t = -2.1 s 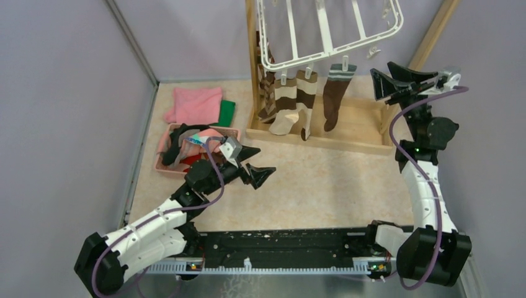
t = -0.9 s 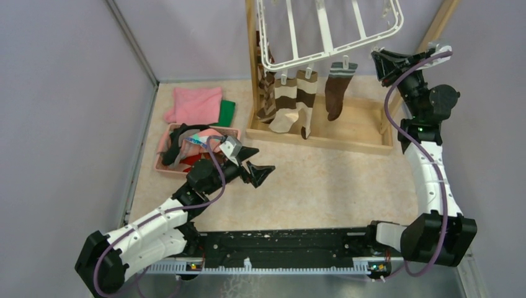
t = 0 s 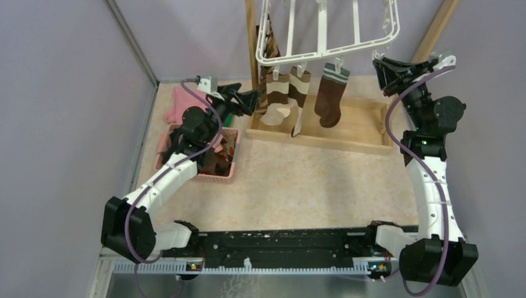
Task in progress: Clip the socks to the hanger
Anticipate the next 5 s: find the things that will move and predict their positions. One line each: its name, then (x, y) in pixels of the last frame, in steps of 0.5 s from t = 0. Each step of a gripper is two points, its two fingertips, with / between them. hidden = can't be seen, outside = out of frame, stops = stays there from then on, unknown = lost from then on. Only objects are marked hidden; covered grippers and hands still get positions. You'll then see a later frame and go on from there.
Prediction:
robot's left gripper: (241, 84)/(259, 89) (256, 61)/(272, 65) (269, 53)/(283, 58) (267, 47)/(281, 50) (258, 45)/(272, 46) (257, 41)/(271, 42) (253, 58)/(267, 62) (231, 86)/(248, 96) (224, 138)/(242, 144) (213, 143)/(234, 149) (213, 143)/(227, 149)
robot's right gripper: (376, 59)/(380, 57) (377, 61)/(381, 60) (377, 68)/(381, 66) (355, 76)/(358, 74) (338, 81)/(349, 73) (338, 87)/(353, 77) (330, 107)/(345, 95) (325, 125)/(338, 112) (316, 140)/(326, 127) (311, 149)/(320, 138) (309, 150)/(318, 139)

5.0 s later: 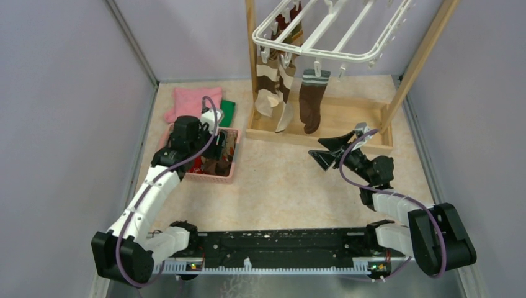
brown sock with grey striped cuff: (217, 163) (217, 163) (217, 163) (216, 139) (245, 149) (260, 168) (264, 174) (266, 172) (271, 167) (288, 162) (298, 168)
robot's left gripper: (211, 142)/(226, 149) (212, 161)/(226, 166) (213, 166)/(213, 166) (201, 129)/(201, 129) (236, 133)/(236, 133) (254, 160)/(254, 160) (260, 168)/(260, 168) (260, 153)/(260, 153) (242, 136)/(251, 142) (231, 151)/(248, 165) (259, 159)/(270, 184)
robot's right gripper: (309, 150)/(318, 139) (308, 151)/(317, 140) (308, 151)/(317, 140) (309, 151)/(317, 140) (298, 163)/(304, 147) (289, 180)/(293, 157) (274, 188)/(275, 168) (272, 182)/(272, 181) (276, 188)/(276, 187) (289, 167)/(289, 166) (296, 160)/(297, 159)

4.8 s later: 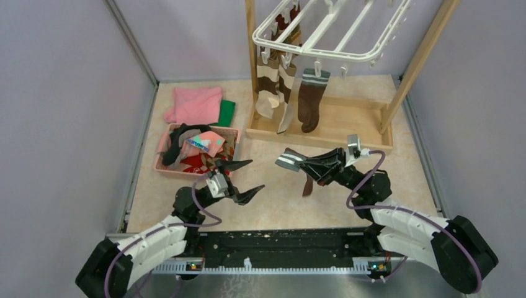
brown sock with grey striped cuff: (299, 167) (295, 168) (292, 169) (289, 172) (291, 178) (284, 180) (286, 184) stops
robot's left gripper: (253, 161)/(264, 184) (265, 148)/(276, 172) (275, 154)/(280, 172) (276, 157)/(280, 174) (279, 164)/(279, 164) (273, 157)/(273, 157) (281, 166)/(281, 166) (282, 170)/(282, 170) (281, 164)/(283, 180) (267, 164)/(272, 188) (274, 167)/(276, 180)
robot's right gripper: (296, 160)/(296, 159) (293, 162)/(293, 162) (288, 166)/(288, 166) (288, 167)/(288, 166) (288, 168)/(288, 166) (295, 176)/(301, 154) (285, 184)/(290, 161) (286, 168)/(288, 161) (290, 163)/(291, 162) (289, 168)/(289, 167) (287, 170)/(288, 169)

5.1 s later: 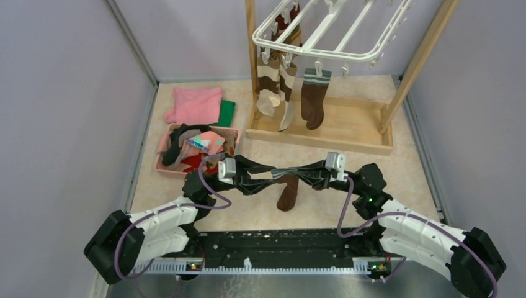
brown sock with grey striped cuff: (287, 188) (287, 188) (287, 188) (284, 185) (282, 184) (282, 183) stops
robot's left gripper: (276, 168)/(277, 180) (278, 174)/(278, 175) (276, 168)/(278, 177) (277, 166)/(278, 175) (276, 167)/(277, 175) (279, 168)/(280, 176) (280, 166)/(281, 174) (280, 166)/(281, 172) (281, 169)/(281, 169) (277, 165)/(277, 165) (276, 167)/(276, 167)
robot's right gripper: (287, 169)/(288, 169) (287, 170)/(287, 169) (287, 170)/(287, 169) (285, 168)/(285, 167) (285, 166)/(285, 165) (285, 166)/(285, 165) (284, 166)/(285, 165) (284, 166)/(284, 165) (284, 173)/(287, 156) (317, 139)/(335, 117) (330, 95)/(348, 75)

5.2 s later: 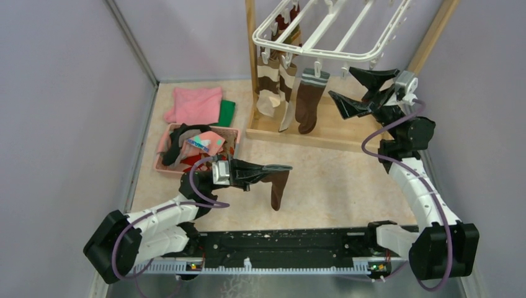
brown sock with grey striped cuff: (278, 183) (277, 183) (277, 182) (277, 183) (278, 182) (279, 180) (298, 156) (316, 132) (323, 119) (328, 111) (329, 110)
robot's left gripper: (277, 168)/(277, 168) (277, 168)/(277, 168) (277, 168)/(277, 168) (277, 167)/(277, 167) (277, 167)/(277, 167) (278, 167)/(278, 167) (297, 136)/(297, 136) (324, 107)/(324, 107) (331, 96)/(331, 96) (333, 90)/(333, 90) (334, 89)/(334, 89)
robot's right gripper: (330, 89)/(348, 68) (329, 78)/(345, 59) (332, 70)/(347, 53) (332, 69)/(344, 54) (333, 66)/(345, 52) (337, 61)/(342, 55) (338, 60)/(340, 57) stops

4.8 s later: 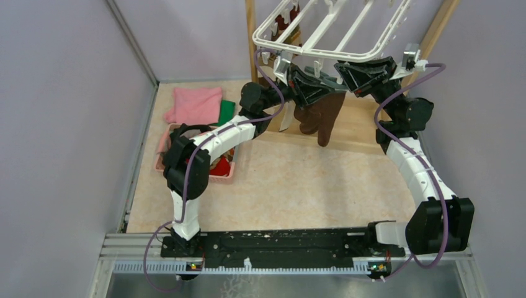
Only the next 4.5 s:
robot's left gripper: (334, 88)/(334, 88) (334, 90)/(334, 90) (335, 91)/(335, 91) (335, 90)/(335, 90) (333, 91)/(333, 98) (314, 102)/(318, 119) (273, 132)/(286, 152) (255, 145)/(272, 157) (247, 155)/(266, 163) (241, 153)/(261, 160)
robot's right gripper: (336, 62)/(338, 59) (336, 62)/(338, 59) (334, 65)/(339, 57) (333, 67)/(341, 55) (340, 77)/(355, 61) (345, 100)/(363, 86) (342, 129)/(362, 121) (340, 134)/(358, 131) (337, 134)/(355, 131) (331, 128)/(344, 125)

